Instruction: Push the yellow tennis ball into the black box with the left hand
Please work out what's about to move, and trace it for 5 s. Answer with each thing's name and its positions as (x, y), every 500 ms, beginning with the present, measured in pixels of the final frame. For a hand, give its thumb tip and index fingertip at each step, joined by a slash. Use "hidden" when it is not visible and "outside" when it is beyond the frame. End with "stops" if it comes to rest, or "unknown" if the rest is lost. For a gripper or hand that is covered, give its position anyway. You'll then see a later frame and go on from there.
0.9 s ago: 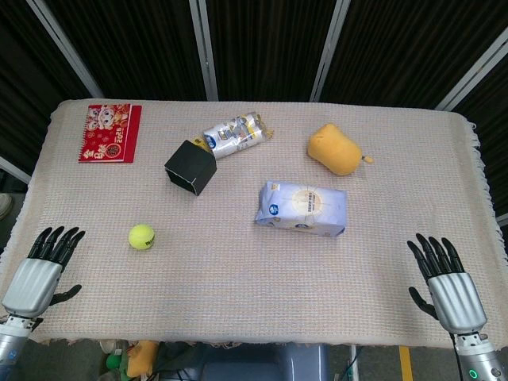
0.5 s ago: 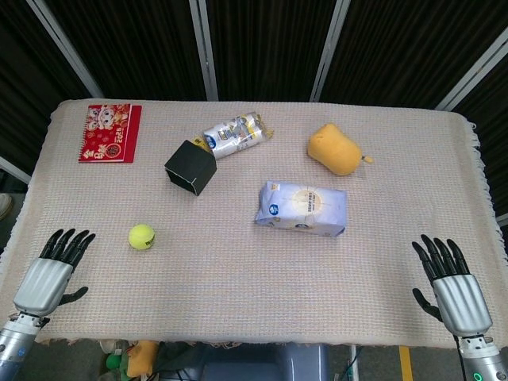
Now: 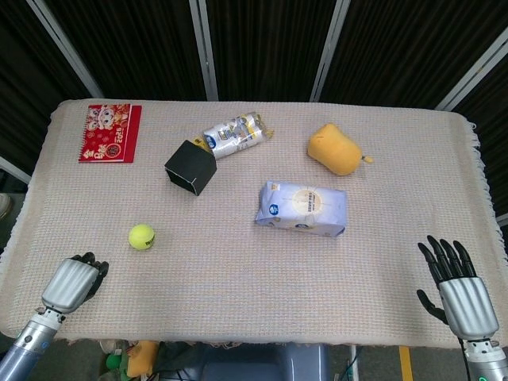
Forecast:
yellow tennis ball: (141, 237) (141, 237) (141, 237) (141, 237) (151, 228) (159, 219) (171, 210) (174, 203) (177, 196) (177, 191) (179, 184)
left robot hand: (98, 279)/(103, 272) (110, 278)/(115, 271) (125, 275)/(130, 267) (134, 267)/(138, 259) (144, 258)/(150, 248) (152, 251)/(161, 238) (160, 244)/(168, 229) (167, 236)/(176, 221) (174, 229)/(182, 213) (173, 223)/(183, 206) (174, 219)/(184, 197)

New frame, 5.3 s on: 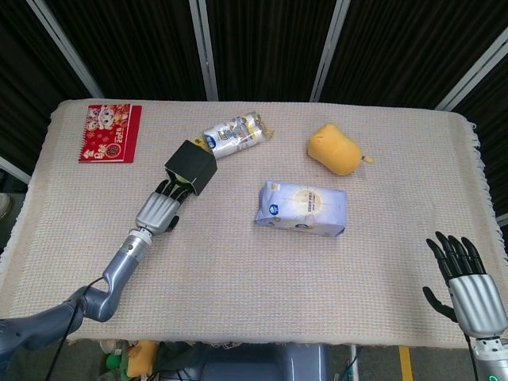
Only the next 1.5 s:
left robot hand: (178, 217)/(190, 191) (183, 218)/(194, 190) (159, 252)/(179, 213) (83, 291)/(87, 242)
right robot hand: (424, 288)/(427, 240) (426, 288)/(429, 240) (421, 289)/(424, 241) (410, 295)/(408, 249)

